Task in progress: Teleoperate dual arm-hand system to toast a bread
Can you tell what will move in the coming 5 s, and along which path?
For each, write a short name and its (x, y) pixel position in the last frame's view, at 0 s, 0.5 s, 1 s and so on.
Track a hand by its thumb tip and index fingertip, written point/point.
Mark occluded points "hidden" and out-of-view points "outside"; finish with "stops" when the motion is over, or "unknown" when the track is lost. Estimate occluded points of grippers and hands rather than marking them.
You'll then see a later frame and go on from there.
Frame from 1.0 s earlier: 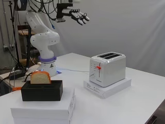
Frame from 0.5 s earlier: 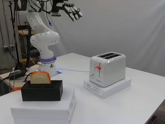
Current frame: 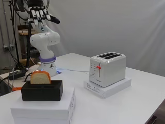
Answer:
slice of bread: (41, 82) (41, 82) (41, 82) (41, 82) (41, 82) (41, 82) (44, 77) (61, 58) (94, 43) (110, 28) (109, 20)
five-fingered robot hand: (59, 22)/(49, 20) (44, 45)/(31, 54) (45, 51)/(40, 60) (61, 52)/(67, 60) (45, 59)/(42, 69) (43, 68)/(41, 79) (46, 68)/(49, 73) (59, 49)/(65, 50) (94, 38)/(92, 34) (110, 25)/(105, 20) (109, 17)/(105, 12)

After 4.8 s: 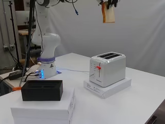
slice of bread: (108, 12) (110, 36) (111, 50) (111, 56) (111, 57) stops
five-fingered robot hand: (108, 9)/(104, 4) (111, 33)/(107, 27) (114, 47)/(113, 42) (119, 50)/(120, 47) (121, 50)/(123, 48) (102, 54)/(106, 57) (97, 62)/(100, 69) (99, 66)/(105, 74) (99, 69)/(101, 81) (99, 67)/(102, 78) (99, 67)/(103, 76)

